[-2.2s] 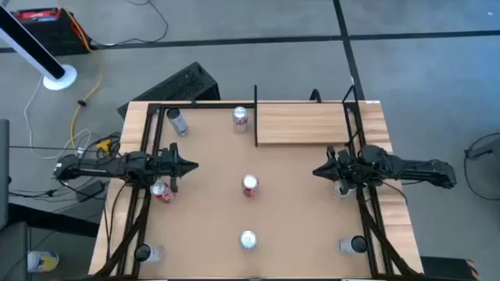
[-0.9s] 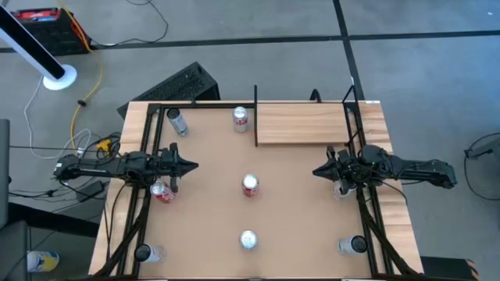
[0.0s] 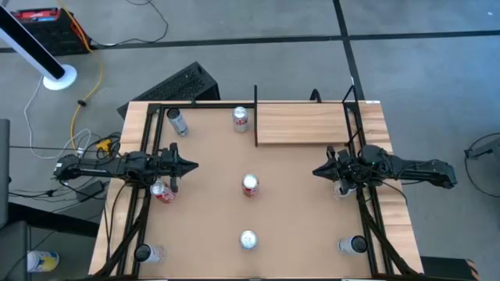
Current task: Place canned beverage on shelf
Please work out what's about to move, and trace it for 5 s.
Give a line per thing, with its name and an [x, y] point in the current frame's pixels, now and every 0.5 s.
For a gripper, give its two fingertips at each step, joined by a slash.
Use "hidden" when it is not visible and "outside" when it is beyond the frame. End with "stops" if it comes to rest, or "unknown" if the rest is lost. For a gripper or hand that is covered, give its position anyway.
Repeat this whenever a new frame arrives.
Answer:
red soda can: [250, 186] [250, 186] [250, 186] [250, 186] [250, 186] [250, 186] [250, 186] [250, 186] [250, 186] [251, 185] [261, 153]
robot's left gripper: [199, 166]/[199, 166] [198, 164]/[198, 164] [194, 153]/[194, 153] [199, 141]/[199, 141] [208, 142]/[209, 145] stops
robot's right gripper: [313, 174]/[312, 172] [313, 174]/[312, 173] [318, 161]/[317, 159] [311, 143]/[311, 140] [274, 158]/[273, 151] [254, 182]/[251, 165] [251, 191]/[246, 173] [249, 193]/[244, 173] [247, 194]/[242, 175] [248, 191]/[244, 176] [266, 165]/[264, 148]

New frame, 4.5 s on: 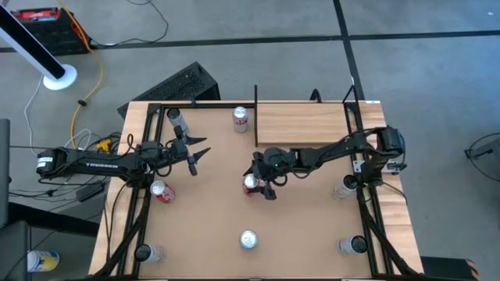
red soda can: [251, 185] [261, 153] [272, 121] [270, 121] [268, 121] [267, 121] [267, 121] [267, 120] [266, 117] [266, 111] [266, 106]
robot's right gripper: [248, 191]/[244, 176] [266, 165]/[264, 148] [265, 126]/[267, 111] [263, 123]/[265, 109] [262, 123]/[265, 108] [268, 119]/[271, 101] [269, 140]/[269, 138] [267, 132]/[267, 132] [266, 123]/[266, 122] [265, 115]/[265, 115] [267, 111]/[267, 111]

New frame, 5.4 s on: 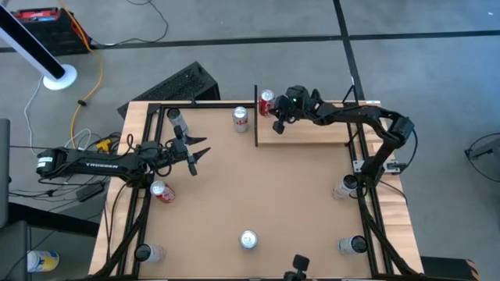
red soda can: [162, 192] [162, 192] [162, 192] [162, 192] [162, 192] [163, 192] [179, 187] [235, 171] [247, 174] stops
robot's left gripper: [207, 139]/[211, 147] [197, 157]/[197, 166] [168, 173]/[168, 182] [166, 171]/[168, 187] [161, 180]/[164, 197] [162, 183]/[164, 198] [186, 176]/[186, 191] [245, 161]/[237, 174] [250, 166]/[242, 177] [254, 163]/[243, 179] [238, 142]/[232, 162]
robot's right gripper: [268, 113]/[268, 112] [272, 128]/[272, 128] [267, 144]/[267, 144] [267, 143]/[267, 142] [267, 143]/[267, 143] [267, 143]/[267, 143] [274, 145]/[274, 145] [288, 160]/[288, 160] [292, 166]/[292, 166] [293, 166]/[293, 166] [295, 162]/[295, 162]

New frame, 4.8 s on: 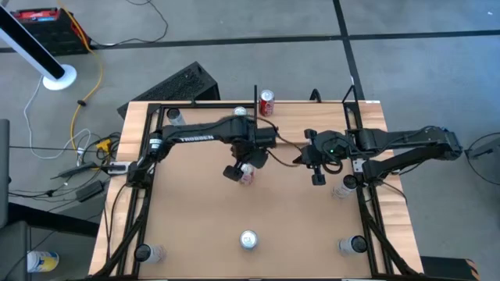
red soda can: [246, 174] [245, 174] [245, 174] [245, 174] [245, 174] [245, 174] [245, 174] [247, 173] [259, 168] [270, 139] [271, 127]
robot's left gripper: [249, 155]/[239, 173] [219, 131]/[217, 152] [220, 138]/[221, 160] [219, 146]/[220, 167] stops
robot's right gripper: [294, 163]/[294, 163] [282, 160]/[282, 159] [254, 170]/[253, 165] [244, 174]/[243, 156] [243, 174]/[242, 156] [242, 176]/[242, 158] [242, 179]/[243, 161] [241, 180]/[242, 165] [256, 174]/[256, 158] [268, 142]/[270, 127] [267, 128]/[269, 115]

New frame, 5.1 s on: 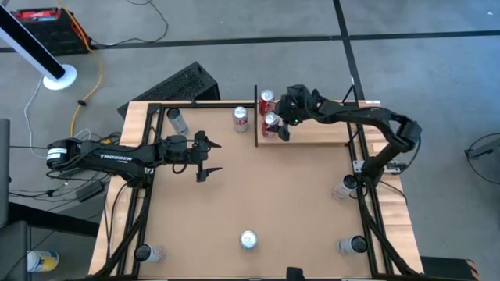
robot's left gripper: [222, 147]/[223, 167] [221, 148]/[223, 167] [221, 148]/[223, 167] [221, 148]/[224, 167] [225, 143]/[229, 161] [240, 124]/[241, 125] [254, 120]/[254, 120] [254, 123]/[254, 123] [255, 123]/[255, 123] [257, 126]/[257, 126] [255, 120]/[255, 120]
robot's right gripper: [265, 128]/[267, 115] [263, 128]/[265, 115] [264, 126]/[266, 112] [266, 119]/[268, 101] [271, 148]/[271, 130] [275, 165]/[276, 149] [274, 163]/[275, 147] [276, 165]/[278, 149] [277, 165]/[278, 149] [277, 164]/[278, 148] [277, 159]/[279, 143]

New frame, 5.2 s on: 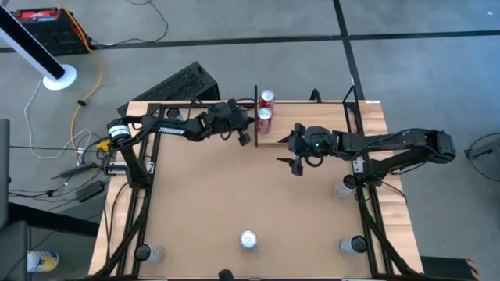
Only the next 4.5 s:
robot's left gripper: [255, 119]/[255, 119] [259, 121]/[259, 121] [258, 118]/[258, 118] [258, 118]/[258, 118] [255, 113]/[255, 113] [258, 116]/[258, 116] [259, 118]/[259, 118] [245, 110]/[245, 110] [242, 110]/[243, 114] [242, 98]/[248, 112]

